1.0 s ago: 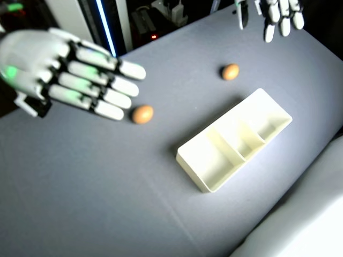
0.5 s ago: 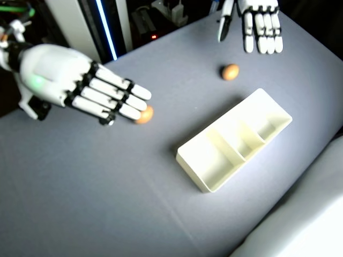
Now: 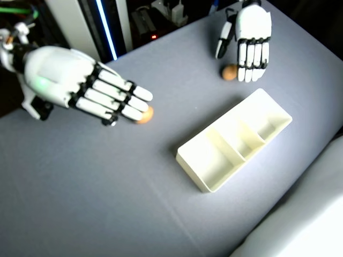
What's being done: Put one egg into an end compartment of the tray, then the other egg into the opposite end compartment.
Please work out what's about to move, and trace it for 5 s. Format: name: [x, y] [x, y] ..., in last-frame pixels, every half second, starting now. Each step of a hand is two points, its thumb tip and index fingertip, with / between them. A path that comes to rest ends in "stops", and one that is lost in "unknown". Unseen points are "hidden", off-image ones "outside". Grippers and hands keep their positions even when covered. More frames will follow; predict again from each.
brown egg: [230, 72] [231, 73] [234, 63] [246, 83] [260, 111] [268, 124] [262, 120] [266, 119] stops
brown egg: [143, 114] [143, 114] [143, 114] [143, 114] [143, 114] [143, 114] [143, 114] [143, 112] hidden hidden [202, 152]
left robot hand: [120, 78]/[151, 97] [120, 78]/[150, 98] [118, 78]/[149, 98] [118, 77]/[148, 98] [119, 77]/[148, 98] [121, 79]/[152, 96] [134, 99]/[158, 111] [146, 108]/[162, 119] [174, 112]/[194, 123] [193, 132]/[221, 148] [196, 122]/[238, 146]
right robot hand: [218, 57]/[241, 80] [222, 69]/[235, 88] [228, 61]/[234, 77] [233, 71]/[249, 90] [239, 88]/[268, 111] [236, 77]/[268, 97] [238, 46]/[258, 57] [241, 43]/[257, 57] [239, 41]/[256, 54] [236, 41]/[255, 53] [236, 41]/[258, 51]

